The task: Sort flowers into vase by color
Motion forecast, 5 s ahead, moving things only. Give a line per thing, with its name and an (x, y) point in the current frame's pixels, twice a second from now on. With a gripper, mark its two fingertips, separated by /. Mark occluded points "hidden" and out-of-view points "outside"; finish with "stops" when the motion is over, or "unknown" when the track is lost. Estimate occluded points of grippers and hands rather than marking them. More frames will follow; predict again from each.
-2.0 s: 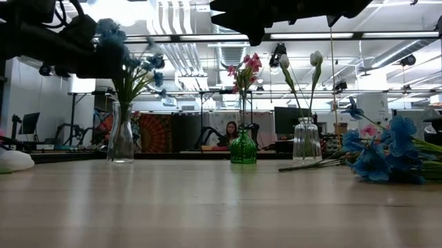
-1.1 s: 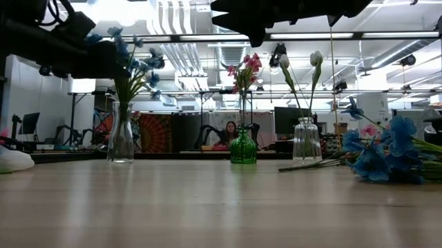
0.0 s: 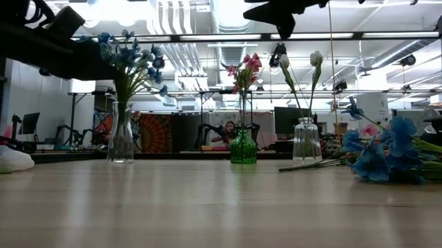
pink flower bunch: (345, 153) (345, 153) (345, 153) (345, 153) (345, 153) (345, 153) (345, 153) (344, 154) (342, 155) (323, 135) (304, 116)
robot's left gripper: (111, 74)/(123, 75) (108, 69)/(115, 66) (106, 68)/(104, 51) (124, 33)/(122, 11) (194, 47)/(206, 31) (275, 113)/(293, 110) (291, 144)/(309, 144) (298, 163)/(310, 165) (299, 166)/(299, 166) (288, 154)/(288, 154) (252, 119)/(252, 119)
robot's right gripper: (244, 2)/(244, 15) (273, 8)/(273, 23) (330, 73)/(335, 84) (342, 109)/(344, 113) (381, 105)/(383, 108) (364, 87)/(367, 92) (351, 80)/(354, 87) (344, 78)/(347, 85) (344, 78)/(347, 85) (343, 79)/(346, 85) (325, 47)/(326, 57)

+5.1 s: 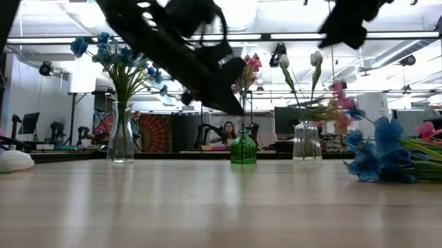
pink flower bunch: (300, 112) (261, 62) (223, 11) hidden (202, 1) (213, 2) (227, 3) (241, 3) (240, 18) (238, 33) (237, 46)
robot's left gripper: (242, 111)/(242, 111) (220, 65)/(220, 65) (199, 26)/(199, 26) outside outside outside outside (223, 32)/(228, 23) (215, 82)/(220, 77) (214, 86)/(218, 83) (214, 86)/(218, 82)
robot's right gripper: (318, 33)/(319, 44) outside outside outside outside outside outside outside (244, 37)/(244, 37) (237, 61)/(237, 61) (237, 68)/(237, 68)

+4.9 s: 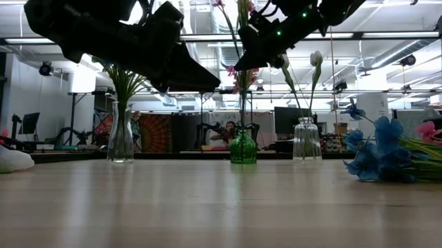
pink flower bunch: (237, 45) (236, 48) (236, 50) (236, 52) (236, 53) (236, 54) (236, 54) (236, 54) (236, 54) (236, 54) (231, 68)

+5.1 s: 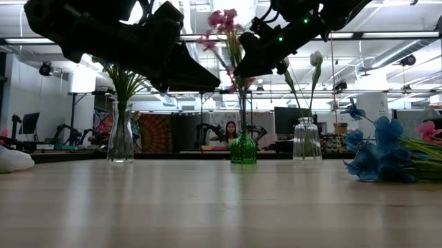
pink flower bunch: (230, 72) (215, 81) (212, 82) stops
white tulip: (10, 163) (10, 163) (10, 163) (10, 163) (10, 163) (10, 163) (11, 163) (19, 157) (72, 94) (155, 17) (198, 30)
robot's left gripper: (214, 86)/(218, 82) (214, 87)/(218, 83) (213, 87)/(216, 82) (134, 117)/(132, 112) outside outside outside outside (54, 97)/(54, 97) outside outside
robot's right gripper: (236, 72)/(242, 74) (240, 71)/(248, 73) (260, 59)/(267, 64) (298, 54)/(301, 63) (300, 52)/(302, 61) (300, 52)/(302, 61) (300, 52)/(302, 61) (304, 53)/(305, 62) (314, 30)/(313, 43) (283, 25)/(280, 38) (241, 12)/(241, 27)

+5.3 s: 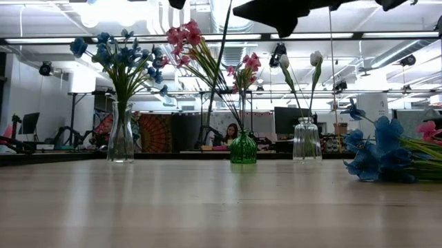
white tulip: (224, 38) (226, 37) (233, 27) (268, 23) (292, 40) (298, 56) (301, 63) (302, 72) (302, 79) (301, 92) (301, 96)
robot's left gripper: outside outside outside (204, 14)/(206, 2) (187, 31)/(188, 23) (184, 35)/(186, 30) (184, 35)/(186, 31) (184, 35)/(186, 31) (184, 35)/(186, 31) (184, 35)/(186, 31) (182, 39)/(184, 35)
robot's right gripper: outside/(232, 14) outside/(231, 1) outside (271, 16)/(271, 16) (294, 29)/(294, 29) (298, 38)/(298, 38) (302, 44)/(302, 44) (301, 48)/(301, 48) (300, 50)/(303, 51) (309, 53)/(318, 55) (318, 56)/(326, 62)

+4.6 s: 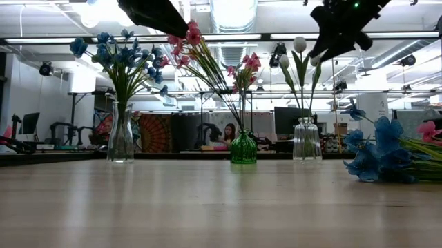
pink flower bunch: (430, 145) (430, 145) (430, 145) (430, 145) (430, 145) (430, 145) (430, 145) (430, 147) (387, 153) (369, 152) (362, 152)
robot's left gripper: (184, 35)/(186, 30) (176, 48)/(176, 43) (148, 70)/(144, 62) (151, 68)/(148, 62) (155, 66)/(153, 61) (156, 70)/(157, 66) (155, 62)/(156, 56) stops
robot's right gripper: (313, 54)/(322, 57) (318, 54)/(326, 62) (366, 84)/(375, 89) (430, 114)/(441, 112) outside outside outside outside (431, 169)/(434, 167) (413, 142)/(416, 137) outside

